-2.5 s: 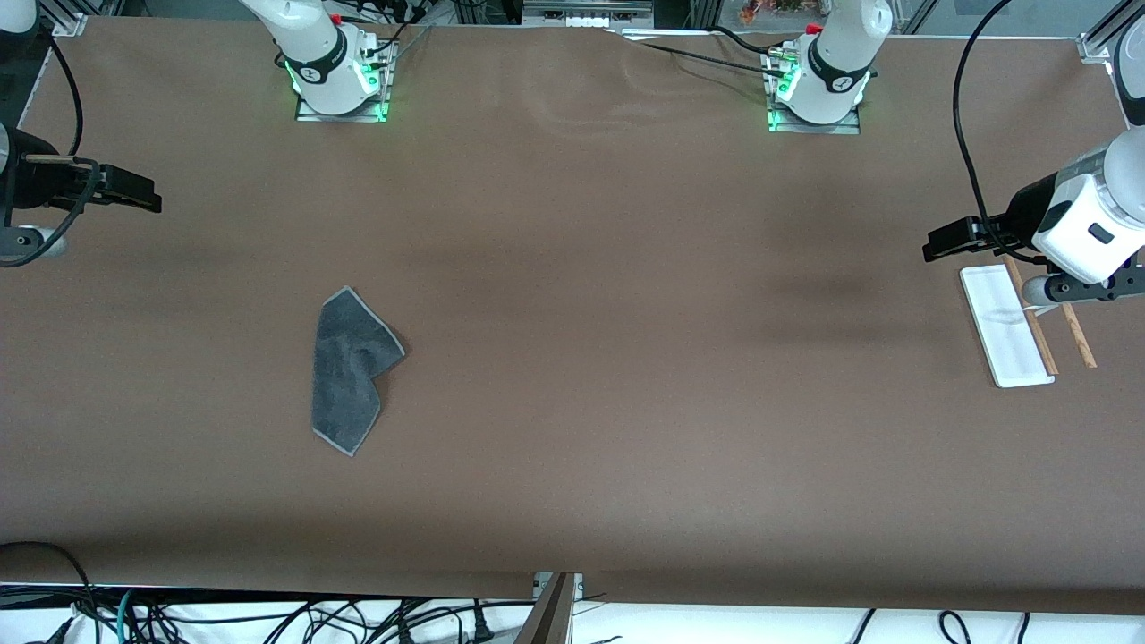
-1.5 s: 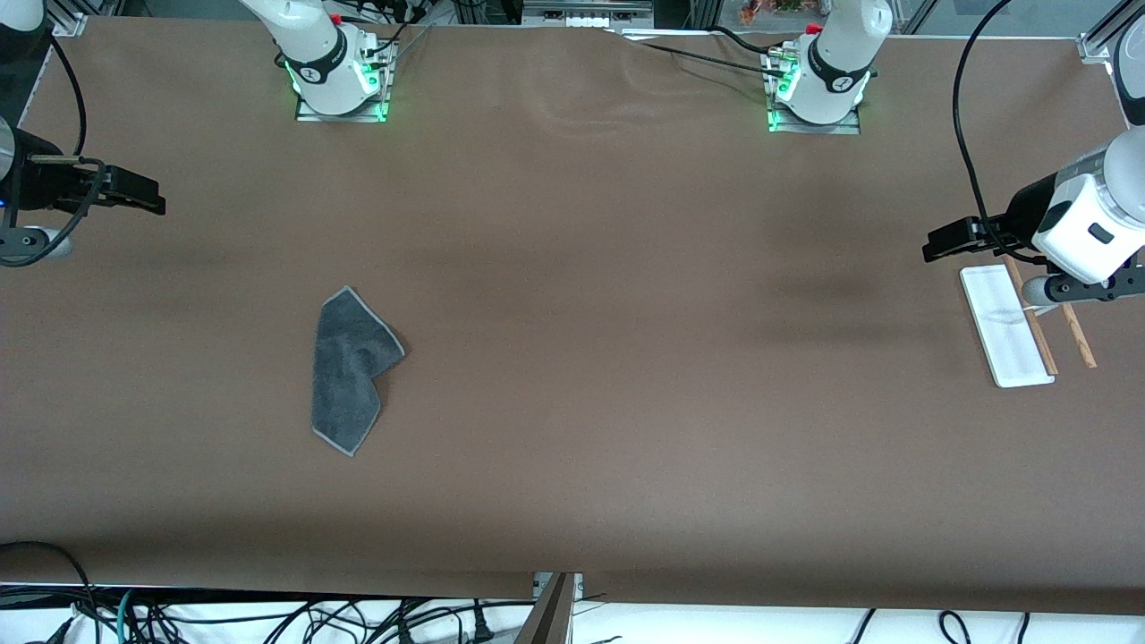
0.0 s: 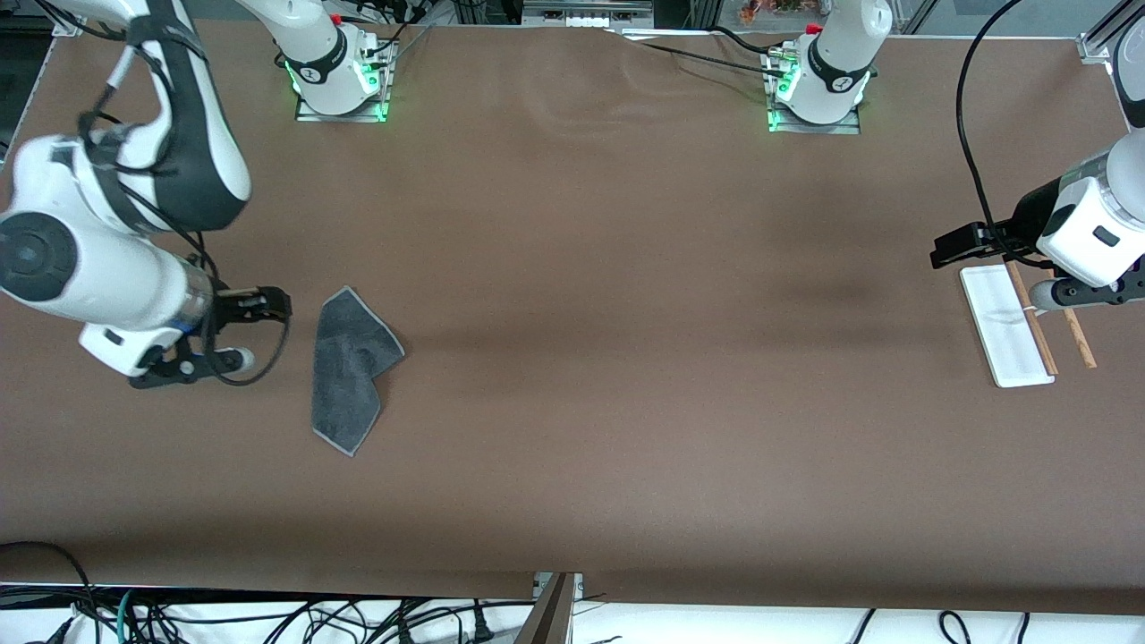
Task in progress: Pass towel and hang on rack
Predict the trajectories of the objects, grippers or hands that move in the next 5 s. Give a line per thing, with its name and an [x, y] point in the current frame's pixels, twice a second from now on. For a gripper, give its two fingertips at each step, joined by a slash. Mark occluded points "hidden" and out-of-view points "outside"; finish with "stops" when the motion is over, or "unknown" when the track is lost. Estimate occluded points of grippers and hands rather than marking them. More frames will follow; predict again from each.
robot's right gripper: [220, 328]/[282, 317] [307, 356]/[363, 341] [364, 360]/[413, 342] [371, 364]/[417, 343] [371, 364]/[416, 341] [376, 362]/[418, 339] [366, 369]/[405, 340] [364, 364]/[400, 334] [381, 362]/[416, 329] stops

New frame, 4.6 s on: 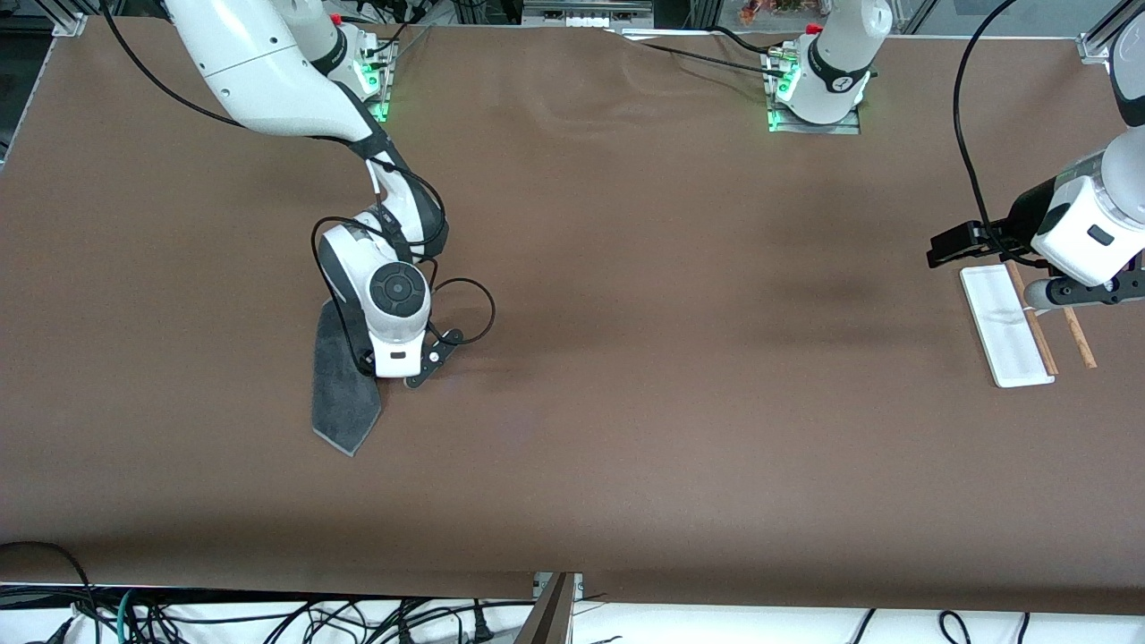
gray and pink towel: [352, 368] [352, 368] [352, 368] [352, 368] [351, 372] [386, 366] [474, 341] [548, 319] [590, 294] [617, 268] [622, 270]
robot's right gripper: [377, 363]/[411, 330] [379, 362]/[412, 329] [376, 364]/[407, 333] [380, 360]/[401, 340] [387, 354]/[392, 349] [397, 354]/[400, 352] [470, 329]/[471, 328] [540, 300]/[541, 299] [594, 266]/[596, 265] [633, 231]/[634, 230] [634, 235]/[636, 234]

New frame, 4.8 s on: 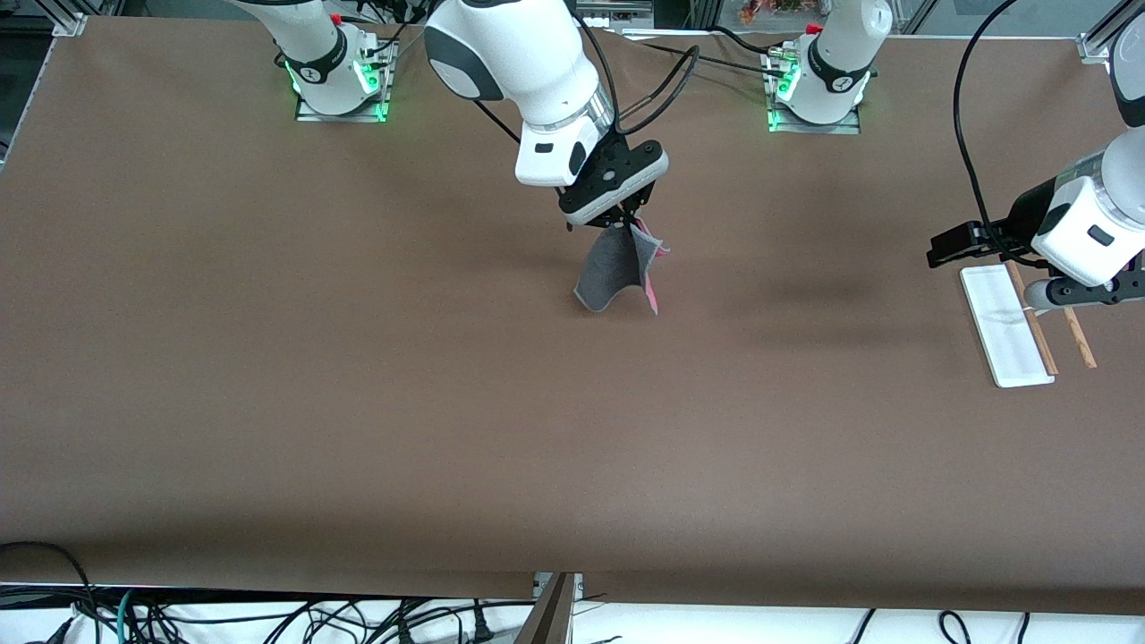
gray and pink towel: [619, 267] [625, 273] [630, 271] [632, 275] [639, 273] [652, 261] [668, 243] [665, 248] [662, 252] [651, 263] [660, 263]
robot's left gripper: [931, 259]/[996, 253] [901, 263]/[956, 259] [877, 275]/[927, 270] [788, 278]/[838, 292] [739, 269]/[778, 305] [726, 255]/[748, 305] [699, 223]/[715, 278] [728, 233]/[741, 287] [714, 213]/[722, 268] [706, 206]/[714, 260] [698, 210]/[706, 259]
robot's right gripper: [633, 232]/[634, 231] [637, 243]/[639, 242] [643, 238]/[645, 237] [646, 240]/[647, 239] [654, 237]/[655, 236] [668, 225]/[669, 224] [689, 204]/[691, 203] [688, 206]/[690, 205] [682, 215]/[683, 214] [674, 225]/[675, 224] [680, 225]/[682, 223]

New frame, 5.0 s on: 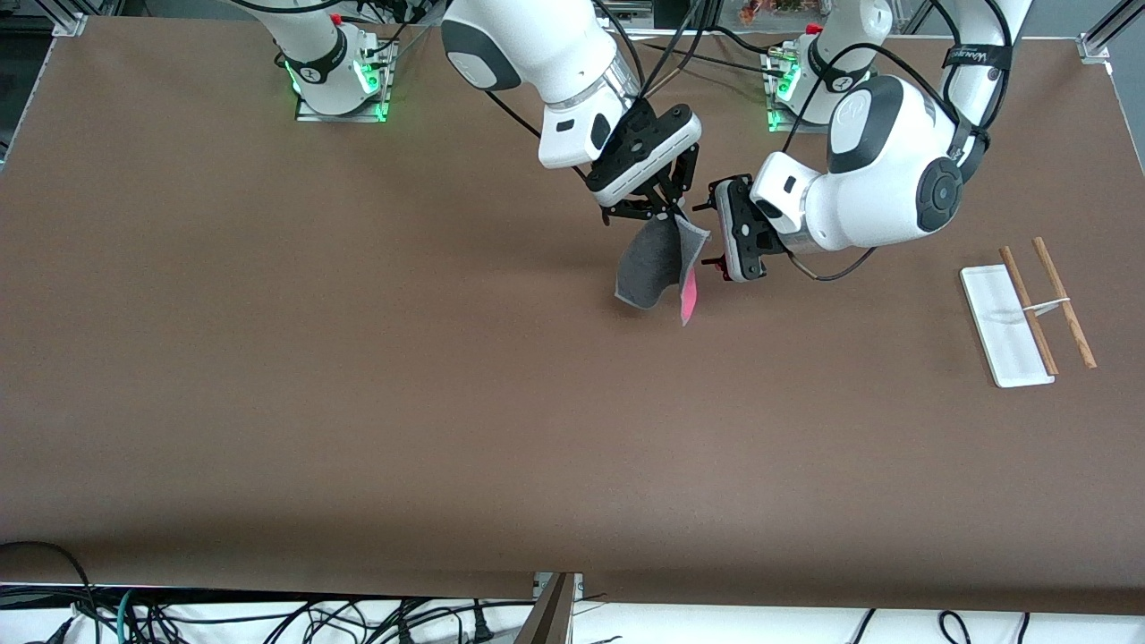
gray and pink towel: [660, 263] [661, 263] [661, 263] [661, 263] [697, 288] [723, 317] [823, 344] [902, 343] [964, 326] [1015, 313] [1032, 310]
robot's left gripper: [698, 210]/[706, 259] [697, 215]/[706, 262] [693, 230]/[696, 246] [696, 241]/[696, 242] [714, 253]/[714, 255] [743, 269]/[743, 271] [856, 301]/[856, 302] [949, 292]/[950, 293] [1025, 284]/[1025, 285] [1082, 263]/[1083, 264] [1097, 259]/[1097, 260]
robot's right gripper: [680, 225]/[682, 223] [681, 225]/[683, 224] [682, 225]/[683, 223] [682, 225]/[683, 223] [672, 231]/[692, 216] [650, 239]/[707, 196] [619, 252]/[676, 214] [546, 268]/[607, 237] [511, 293]/[574, 263] [460, 327]/[524, 300] [367, 366]/[434, 348]

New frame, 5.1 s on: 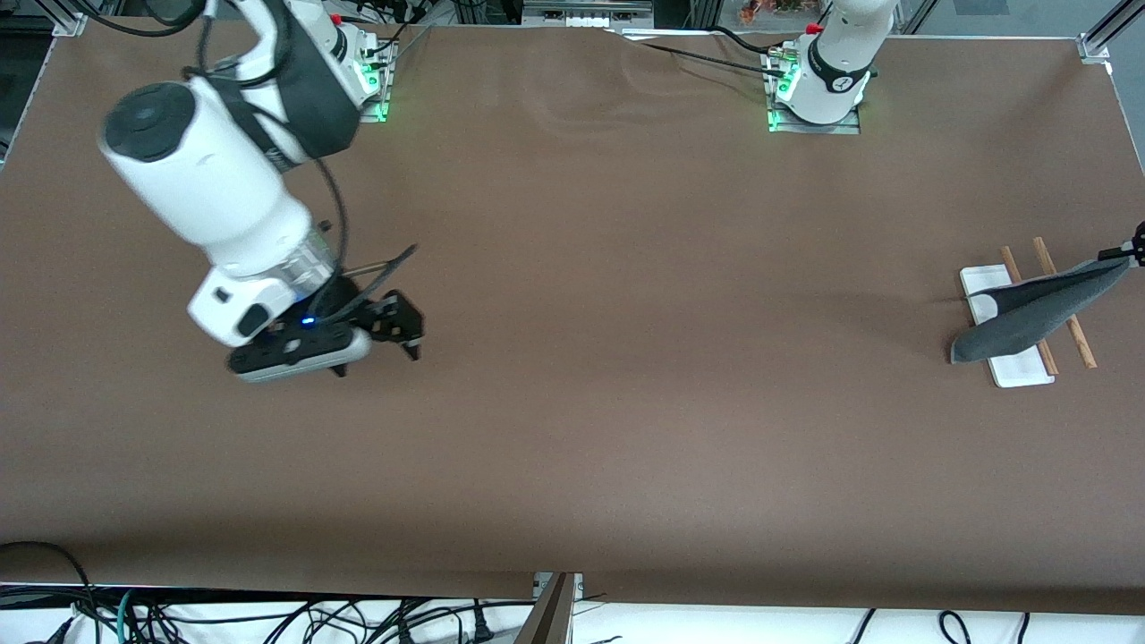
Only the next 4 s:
robot's left gripper: [1102, 258]/[1102, 259] [1120, 259]/[1121, 260] [1112, 257]/[1119, 275] outside outside outside [1131, 239]/outside [1014, 200]/[1082, 218] [987, 187]/[1052, 188]
robot's right gripper: [346, 371]/[414, 355] [155, 340]/[228, 345] [68, 268]/[147, 277] [36, 215]/[112, 218] [49, 203]/[124, 205] [53, 205]/[128, 207] stops

